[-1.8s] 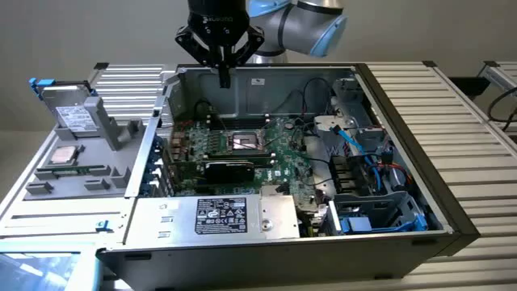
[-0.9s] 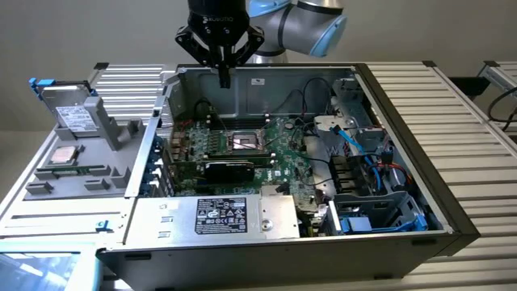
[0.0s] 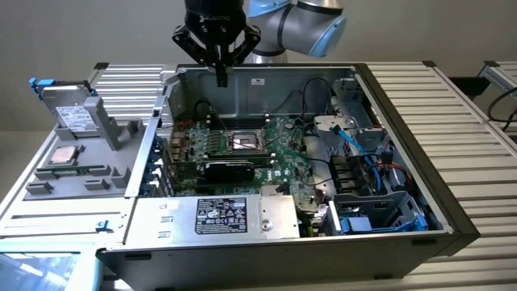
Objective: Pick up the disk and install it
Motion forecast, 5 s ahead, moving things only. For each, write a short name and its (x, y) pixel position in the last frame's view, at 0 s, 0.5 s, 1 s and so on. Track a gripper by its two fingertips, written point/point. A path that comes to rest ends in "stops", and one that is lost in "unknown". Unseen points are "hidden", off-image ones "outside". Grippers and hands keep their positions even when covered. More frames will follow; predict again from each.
black two-finger gripper: (220, 86)/(225, 86) (213, 83)/(218, 83) (205, 80)/(210, 80) (194, 78)/(198, 78) (182, 76)/(187, 76) (171, 74)/(176, 74) (160, 73)/(165, 73) (149, 71)/(154, 71) (138, 70)/(143, 70) (127, 69)/(132, 69) (116, 69)/(121, 69)

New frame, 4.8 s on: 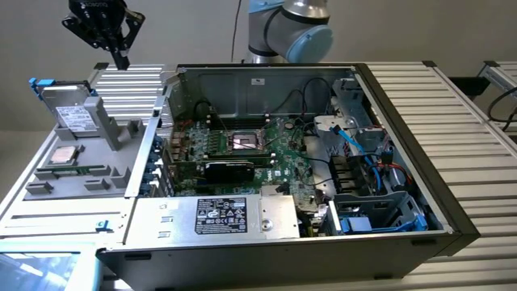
black two-finger gripper: (120, 69)/(125, 69) (109, 69)/(114, 69) (98, 69)/(103, 69) (87, 69)/(92, 69) (76, 69)/(81, 69) (68, 68)/(74, 68) (62, 67)/(67, 67) (55, 65)/(60, 65) (51, 64)/(56, 64) (47, 64)/(52, 63) (44, 64)/(49, 63)

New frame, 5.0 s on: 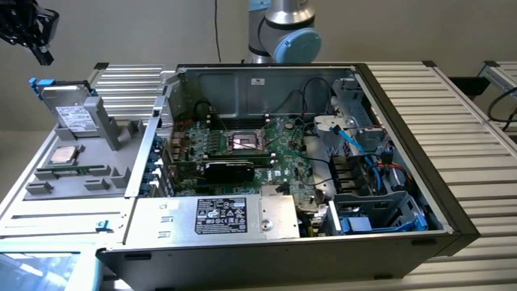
black two-finger gripper: (44, 64)/(49, 63) (43, 64)/(48, 63) (41, 64)/(46, 63) (39, 63)/(44, 62) (35, 63)/(40, 62) stops

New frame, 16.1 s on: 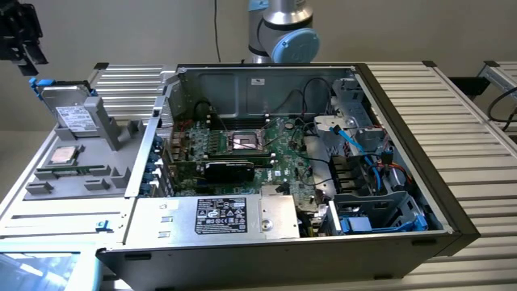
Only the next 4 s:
black two-finger gripper: (31, 75)/(42, 63) (33, 79)/(44, 66) (35, 83)/(46, 70) (37, 87)/(49, 73) (40, 91)/(51, 77) (42, 95)/(53, 81) (45, 99)/(56, 84) stops

